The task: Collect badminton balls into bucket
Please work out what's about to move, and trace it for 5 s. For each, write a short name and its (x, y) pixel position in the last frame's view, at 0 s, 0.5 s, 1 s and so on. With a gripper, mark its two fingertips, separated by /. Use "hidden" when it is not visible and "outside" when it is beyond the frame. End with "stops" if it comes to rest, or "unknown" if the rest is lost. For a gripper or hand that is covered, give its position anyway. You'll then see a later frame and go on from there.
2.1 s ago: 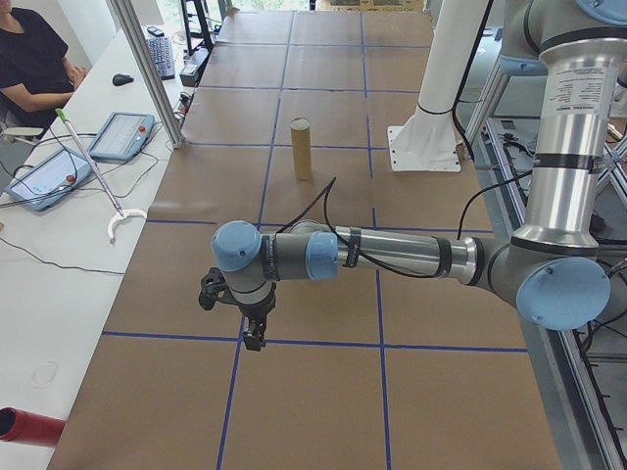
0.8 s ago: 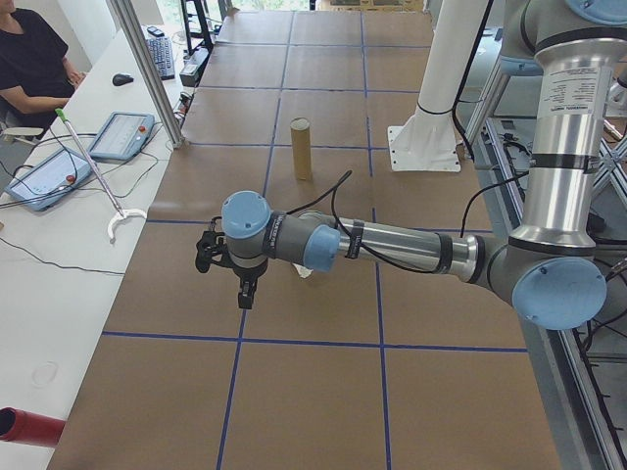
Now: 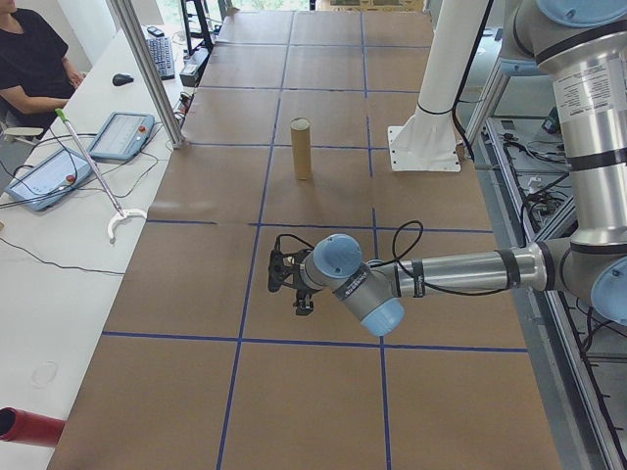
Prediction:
white shuttlecock: hidden (300, 265) (300, 265) (300, 265) (300, 265) (300, 265) (300, 265) (300, 265) (300, 265) (300, 263) (303, 251)
black robot gripper: (302, 315)/(308, 310) (311, 304)/(318, 299) (320, 297)/(328, 292) (325, 291)/(334, 285) (321, 284)/(329, 276) (315, 278)/(323, 270) (309, 275)/(316, 267) (303, 271)/(309, 265) (299, 268)/(305, 263) (300, 266)/(305, 261) (302, 253)/(307, 249)

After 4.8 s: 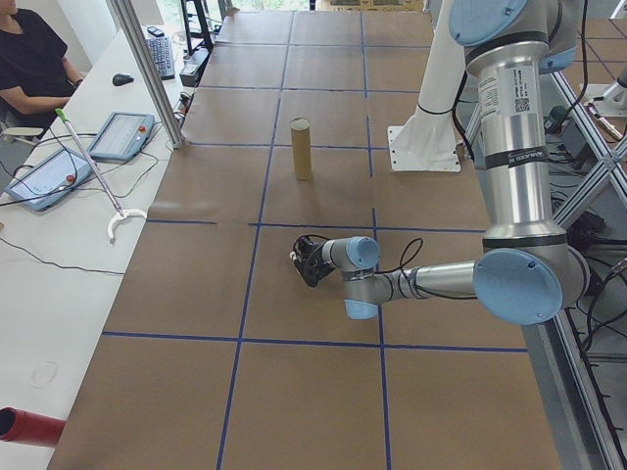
white shuttlecock: (301, 261) (305, 237) (309, 213) (304, 184) (295, 153) (287, 123) (290, 109) (292, 102) (294, 100) (297, 104) (299, 115)
black robot gripper: (300, 264)/(305, 260) (305, 240)/(309, 236) (309, 215)/(313, 211) (305, 184)/(308, 181) (297, 152)/(300, 149) (289, 120)/(292, 117) (293, 108)/(295, 105) (295, 102)/(298, 99) (297, 99)/(300, 97) (299, 101)/(302, 99) (297, 106)/(301, 103)

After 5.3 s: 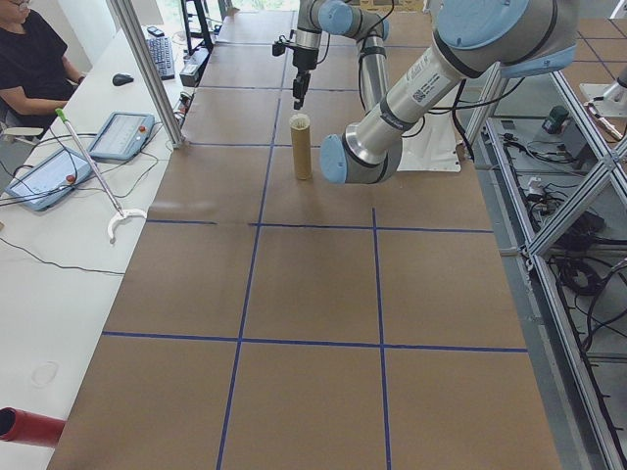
black robot gripper: (296, 110)/(300, 106) (299, 107)/(302, 104) (288, 126)/(289, 122) (267, 160)/(265, 155) (246, 193)/(242, 188) (247, 245)/(244, 239) (254, 301)/(254, 296) (261, 358)/(263, 352) (261, 355)/(263, 349) (260, 351)/(262, 345) (258, 350)/(260, 344)

